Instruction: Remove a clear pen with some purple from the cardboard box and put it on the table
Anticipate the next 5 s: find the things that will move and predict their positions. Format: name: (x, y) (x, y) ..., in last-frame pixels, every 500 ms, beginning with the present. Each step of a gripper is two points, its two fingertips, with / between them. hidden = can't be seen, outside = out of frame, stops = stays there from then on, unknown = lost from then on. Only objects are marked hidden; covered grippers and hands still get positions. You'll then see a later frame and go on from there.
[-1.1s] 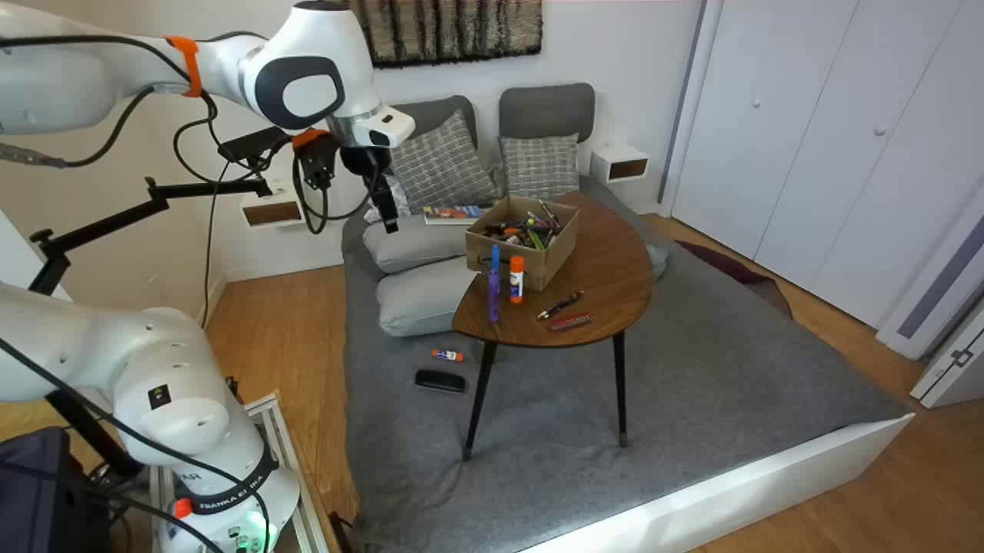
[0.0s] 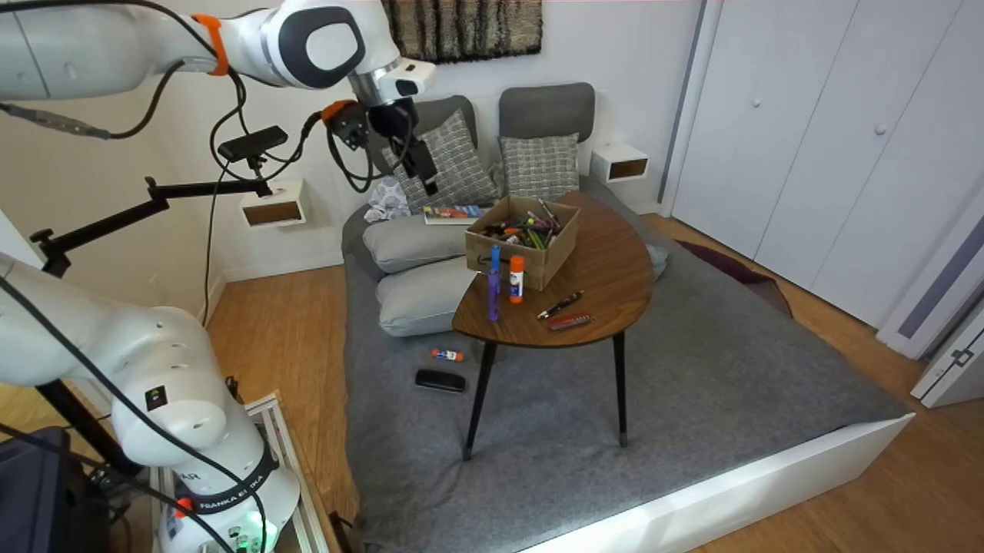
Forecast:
clear pen with purple: (509, 229) (509, 229) (509, 229) (509, 229) (509, 229) (509, 229) (509, 229) (509, 227) (510, 218) (516, 195) (552, 194)
gripper: (435, 193)/(417, 177) (485, 167)/(459, 159) (503, 187)/(474, 182) (515, 199)/(487, 193) (519, 198)/(489, 194) (524, 211)/(494, 208) (515, 223)/(501, 220) (511, 227)/(504, 225) (511, 215)/(507, 215) (513, 200)/(509, 199) (559, 195)/(554, 194)

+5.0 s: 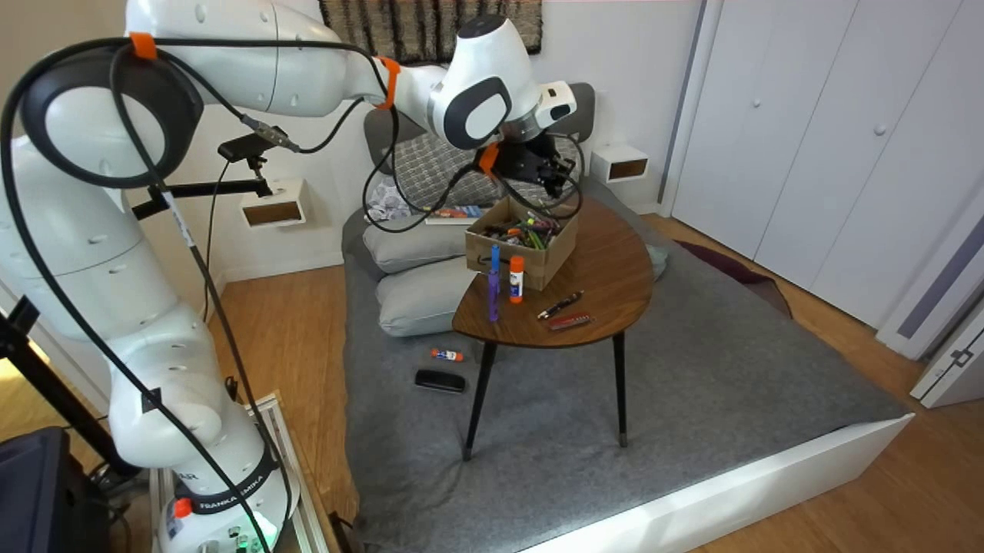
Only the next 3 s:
clear pen with purple: (552, 194) (579, 217) (587, 250) (582, 266) (577, 278) stops
gripper: (559, 195)/(554, 194) (585, 217)/(580, 216) (589, 251)/(584, 250) (576, 271)/(571, 270) (575, 280)/(569, 278) (583, 283)/(561, 275) (601, 272)/(566, 258)

